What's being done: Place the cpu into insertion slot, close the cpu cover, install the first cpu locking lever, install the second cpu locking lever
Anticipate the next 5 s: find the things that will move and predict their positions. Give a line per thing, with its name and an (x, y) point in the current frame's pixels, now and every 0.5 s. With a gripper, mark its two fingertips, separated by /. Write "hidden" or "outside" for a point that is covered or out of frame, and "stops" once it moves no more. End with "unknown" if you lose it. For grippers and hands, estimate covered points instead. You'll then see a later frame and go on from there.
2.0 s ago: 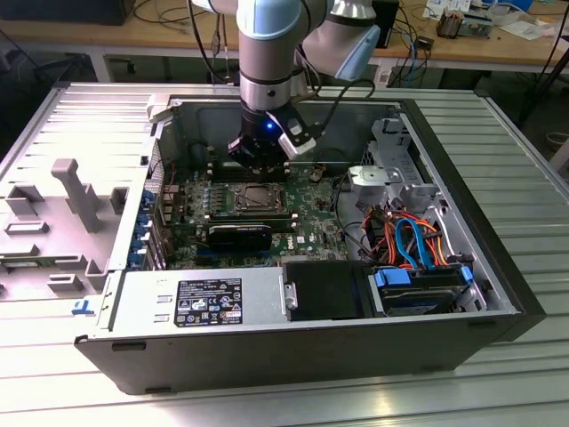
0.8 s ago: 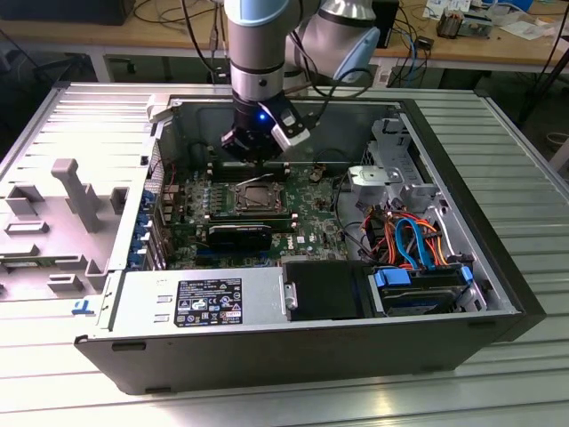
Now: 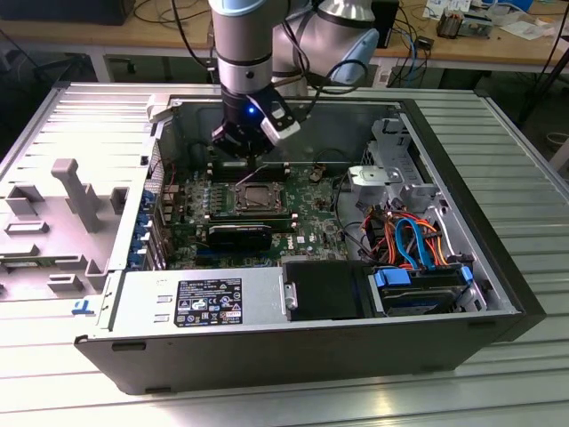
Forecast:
metal CPU locking lever: (252, 174) (252, 174) (252, 174) (252, 174) (252, 176) (254, 179) (255, 181) (255, 182) stops
gripper: (252, 169)/(252, 169) (247, 169)/(246, 169) (246, 171)/(246, 171) (246, 173)/(246, 174) (247, 175)/(246, 175) (250, 176)/(250, 176) (253, 177)/(252, 177) (255, 179)/(255, 179) (257, 180)/(257, 180) (260, 181)/(259, 181) (263, 182)/(262, 182)

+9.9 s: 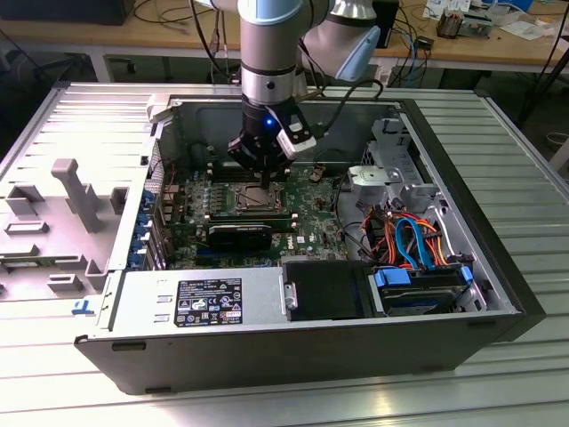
gripper: (265, 185)/(265, 185) (266, 188)/(265, 188) (266, 186)/(265, 186) (266, 179)/(266, 179) (266, 174)/(266, 174) (266, 172)/(266, 172) (266, 172)/(266, 172) (266, 172)/(266, 172) (267, 174)/(266, 174) (267, 179)/(267, 179) (269, 184)/(269, 184)

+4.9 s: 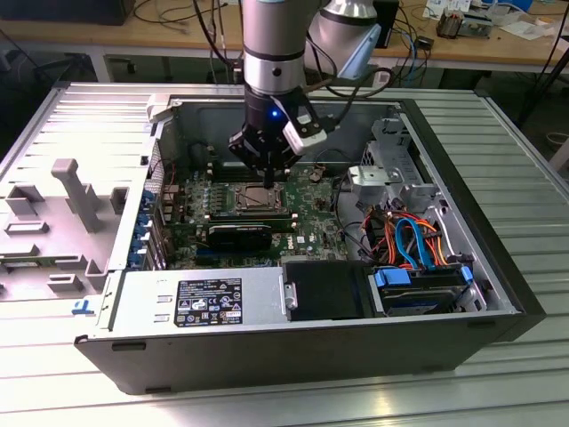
gripper: (269, 183)/(268, 183) (271, 187)/(271, 187) (274, 192)/(273, 192) (275, 198)/(274, 198) (275, 202)/(274, 202) (275, 207)/(275, 207) (274, 209)/(274, 209) (266, 209)/(266, 209) (259, 210)/(258, 210) (251, 211)/(251, 211) (244, 213)/(244, 213)

